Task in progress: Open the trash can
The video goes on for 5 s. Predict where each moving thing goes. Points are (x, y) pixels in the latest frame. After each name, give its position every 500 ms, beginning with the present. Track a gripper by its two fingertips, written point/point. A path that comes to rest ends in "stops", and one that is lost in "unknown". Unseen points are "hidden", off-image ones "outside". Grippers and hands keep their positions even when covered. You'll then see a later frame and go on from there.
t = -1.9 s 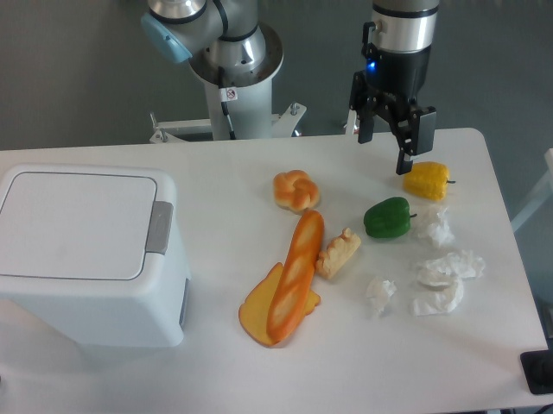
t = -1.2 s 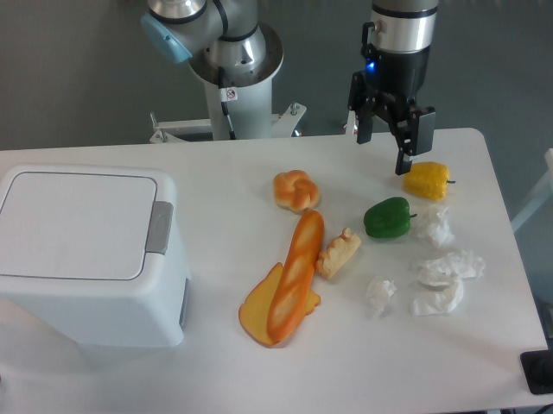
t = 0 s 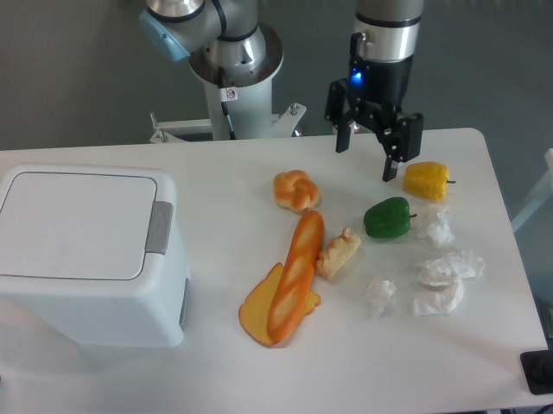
gripper: (388, 177)/(345, 151) (364, 189)/(312, 167) (327, 208)/(267, 192) (287, 217)/(222, 202) (246, 235)/(182, 220) (240, 239)/(177, 227) (234, 246)/(172, 233) (229, 248)/(167, 235) (229, 249)/(168, 236) (224, 251)/(163, 238) (224, 252)/(164, 239)

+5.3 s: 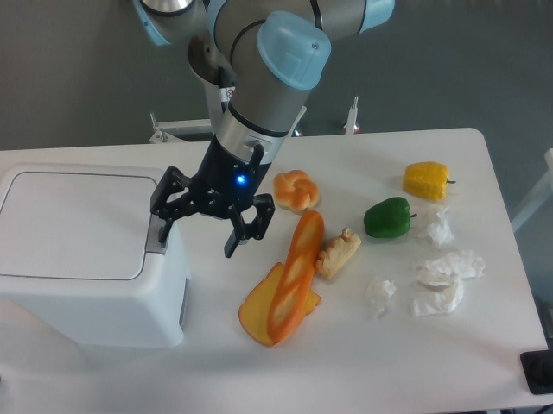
white trash can lid: (76, 225) (76, 225) (76, 225) (76, 225) (76, 225) (59, 217) (38, 207) (18, 202) (8, 211) stops
gripper: (225, 252)/(165, 239) (224, 253)/(164, 239) (225, 253)/(165, 239) (225, 253)/(165, 239) (226, 253)/(166, 239) (226, 253)/(166, 239) (225, 253)/(165, 240) (226, 254)/(167, 240) (226, 251)/(165, 235) (251, 247)/(185, 230) (294, 237)/(228, 220)

